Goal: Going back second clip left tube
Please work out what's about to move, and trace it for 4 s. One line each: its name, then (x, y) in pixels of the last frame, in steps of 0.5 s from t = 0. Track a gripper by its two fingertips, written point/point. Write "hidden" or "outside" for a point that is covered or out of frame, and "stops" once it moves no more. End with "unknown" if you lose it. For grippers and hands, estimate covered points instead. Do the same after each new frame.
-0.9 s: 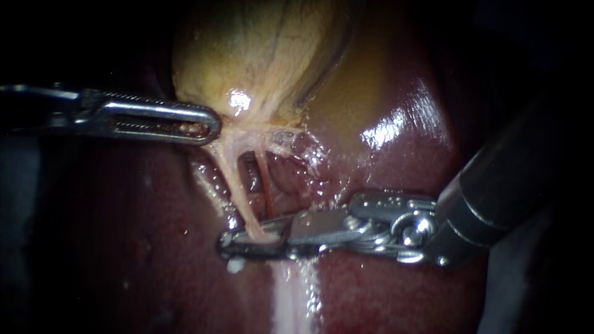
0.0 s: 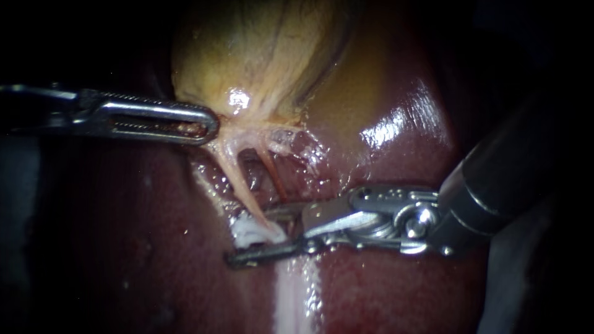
white surgical clip: (256, 231) (261, 228) (265, 225) (259, 236) (251, 228) (254, 230) (255, 233) (261, 237) (266, 240)
left gripper: (218, 124)/(214, 132) (218, 125)/(214, 132) (218, 125)/(214, 133) (218, 125)/(214, 133) (218, 125)/(214, 133) (218, 126)/(214, 134) (222, 126)/(218, 134) (240, 128)/(236, 135) (259, 129)/(254, 137)
right gripper: (238, 216)/(226, 261) (246, 211)/(234, 259) (253, 205)/(243, 257) (233, 222)/(220, 272) (227, 210)/(213, 253) (245, 202)/(241, 251) (300, 182)/(293, 236) (323, 171)/(321, 229) (347, 160)/(349, 222)

